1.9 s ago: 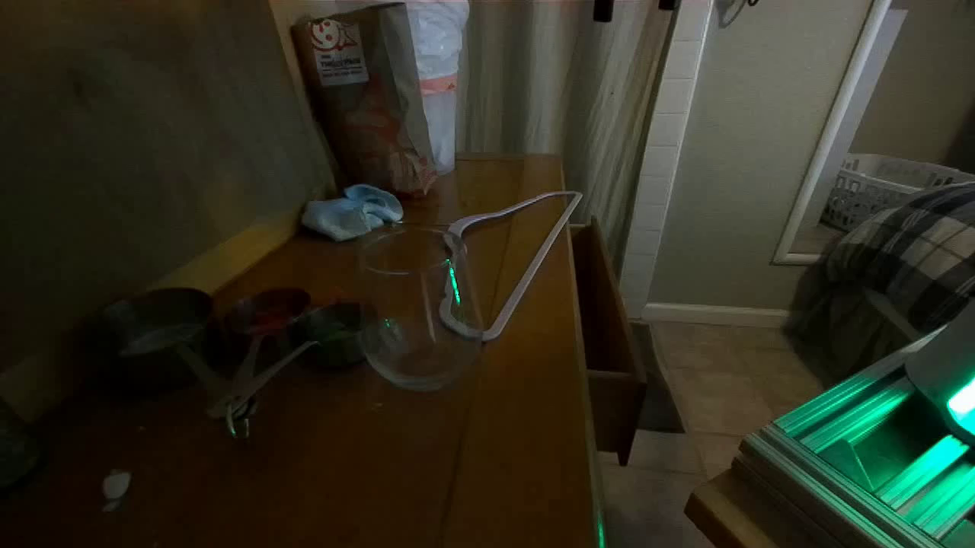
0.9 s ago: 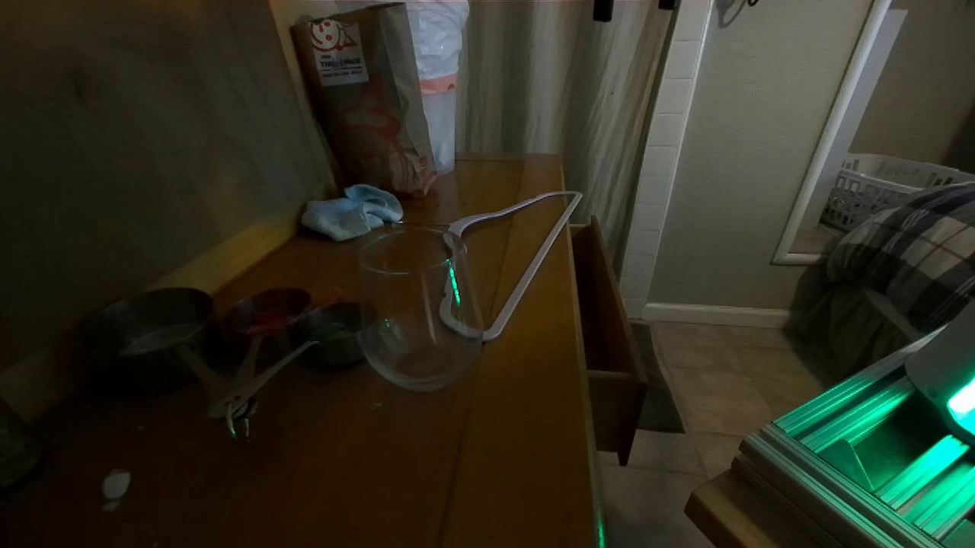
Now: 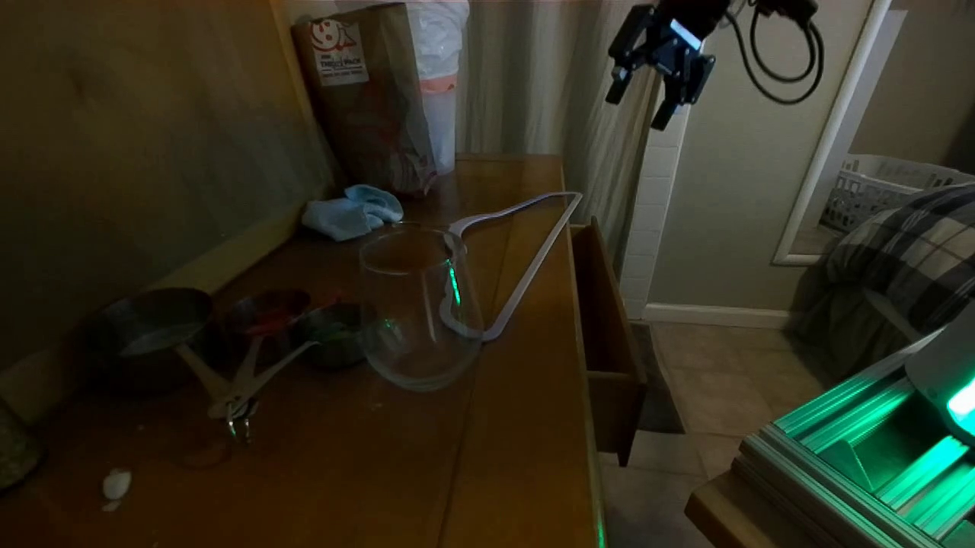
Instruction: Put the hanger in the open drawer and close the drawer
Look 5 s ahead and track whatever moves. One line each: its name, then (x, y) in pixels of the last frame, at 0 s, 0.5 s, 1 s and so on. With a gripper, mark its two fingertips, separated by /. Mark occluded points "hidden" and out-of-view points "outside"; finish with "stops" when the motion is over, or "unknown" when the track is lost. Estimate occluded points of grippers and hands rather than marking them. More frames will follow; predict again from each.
gripper: (655, 128)/(613, 103) (626, 170)/(595, 129) (620, 187)/(590, 145) (618, 196)/(593, 150) (599, 206)/(580, 164) (582, 205)/(570, 176) (578, 205)/(572, 192) (576, 194)/(575, 190) (583, 210)/(575, 189) (582, 216)/(572, 175) (573, 201)/(569, 184)

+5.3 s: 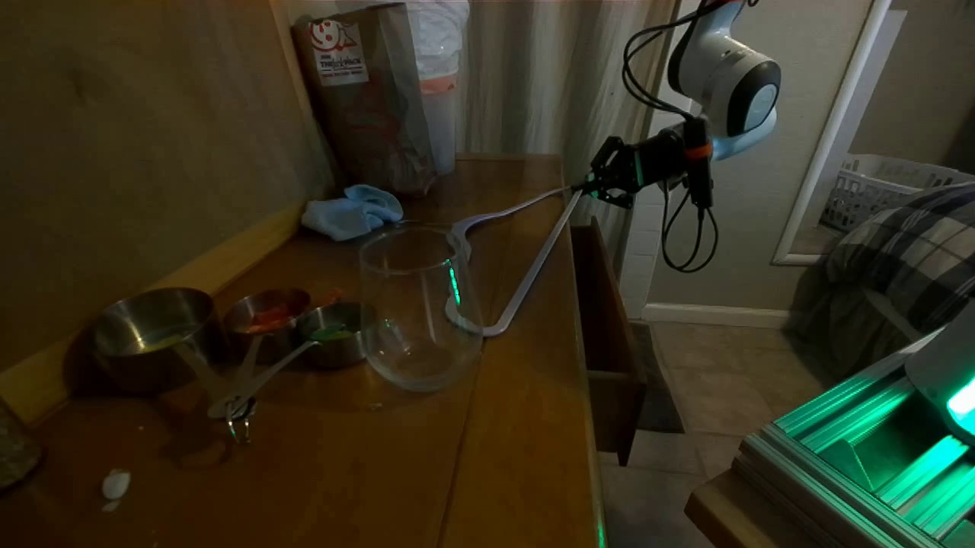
white clothes hanger: (506, 251) (528, 220) (573, 170) (626, 142) (666, 143) (667, 157) (679, 170) (684, 167) (674, 182) (648, 212) (623, 241)
gripper: (575, 193)/(574, 190) (588, 172)/(588, 169) (627, 140)/(627, 137) (675, 105)/(674, 102) (709, 95)/(709, 93) (716, 111)/(716, 109) (732, 99)/(731, 96) (738, 92)/(737, 90) (728, 107)/(727, 104) (711, 137)/(709, 135) (685, 158)/(683, 156)

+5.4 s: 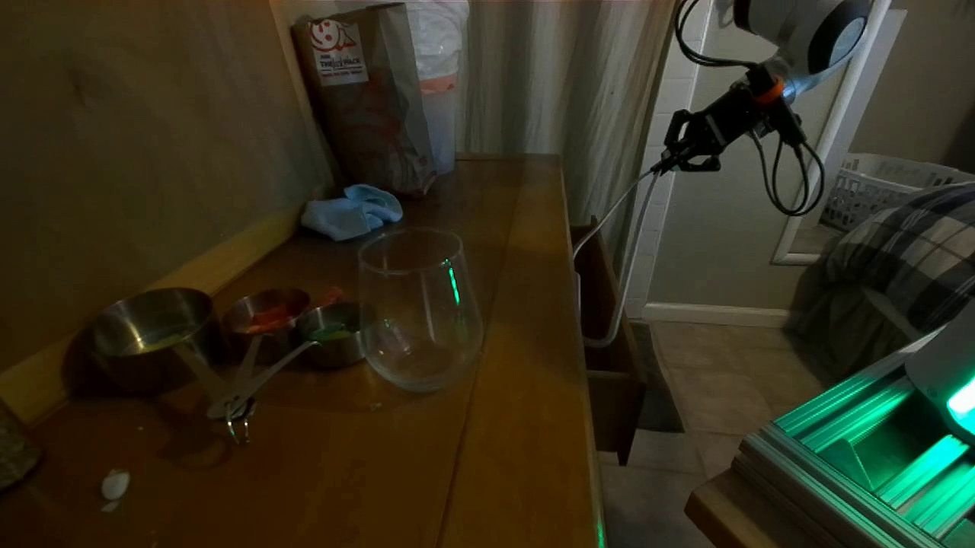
white clothes hanger: (602, 265) (580, 279) (565, 279) (561, 283) hidden hidden hidden hidden hidden hidden hidden
gripper: (655, 175)/(653, 173) (631, 196)/(630, 194) (617, 207)/(616, 206) (614, 217)/(609, 211) (616, 228)/(603, 211) (626, 231)/(602, 201) (643, 232)/(620, 199) (647, 250)/(630, 222) (622, 252)/(618, 242) (608, 250)/(608, 250) (593, 249)/(593, 249)

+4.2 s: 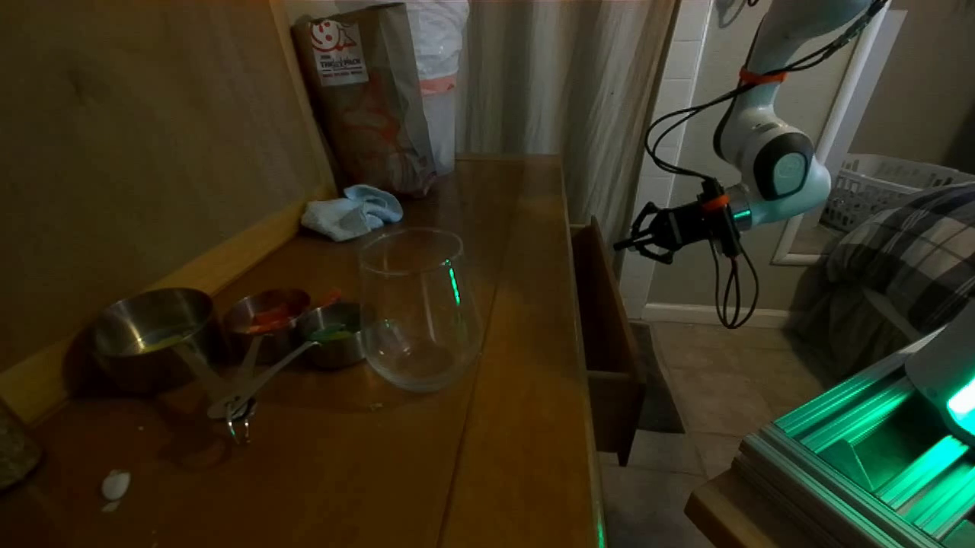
gripper: (615, 248)/(614, 247) (604, 250)/(604, 250) (581, 249)/(581, 249) (562, 249)/(562, 249) (553, 244)/(553, 243) (550, 243)/(550, 242) (582, 239)/(579, 218) (638, 220)/(624, 174) (656, 199)/(638, 149) stops

